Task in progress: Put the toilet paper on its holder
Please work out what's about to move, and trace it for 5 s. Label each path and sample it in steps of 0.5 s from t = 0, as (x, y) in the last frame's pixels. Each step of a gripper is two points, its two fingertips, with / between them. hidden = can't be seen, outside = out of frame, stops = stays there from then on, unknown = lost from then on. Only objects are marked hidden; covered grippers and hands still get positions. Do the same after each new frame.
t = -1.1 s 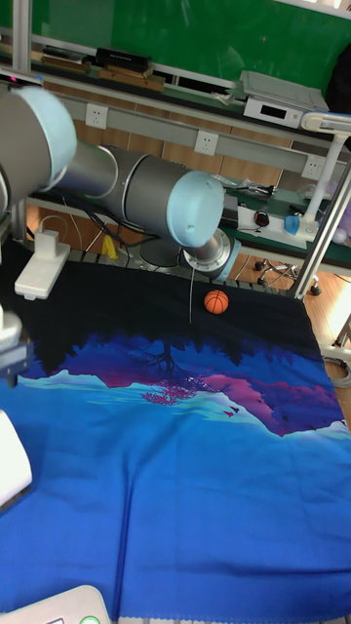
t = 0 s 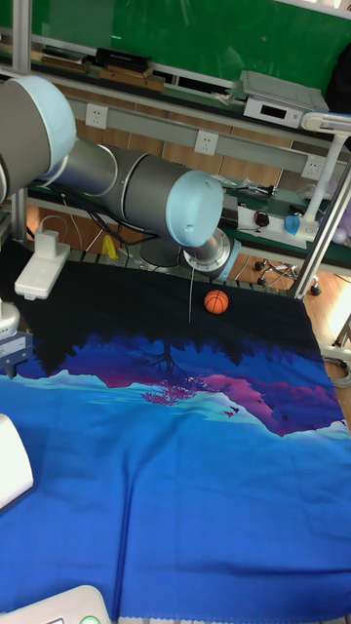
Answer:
white toilet paper roll: (8, 462) (8, 462) (8, 462) (7, 462) (5, 463) (4, 464) (2, 465) (2, 467) (2, 469) hidden hidden
robot gripper: (11, 379)/(0, 400) outside outside (59, 348)/(0, 367) (65, 368)/(0, 389) (71, 388)/(0, 410) (77, 404)/(1, 427) (81, 402)/(3, 427) (86, 400)/(6, 426) (89, 402)/(9, 429) (92, 404)/(11, 432)

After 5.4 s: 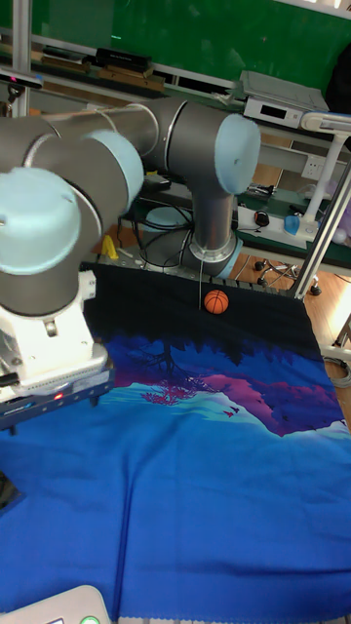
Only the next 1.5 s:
robot gripper: (94, 406)/(13, 435) (83, 396)/(9, 418) (71, 387)/(4, 401) (60, 378)/(0, 384)

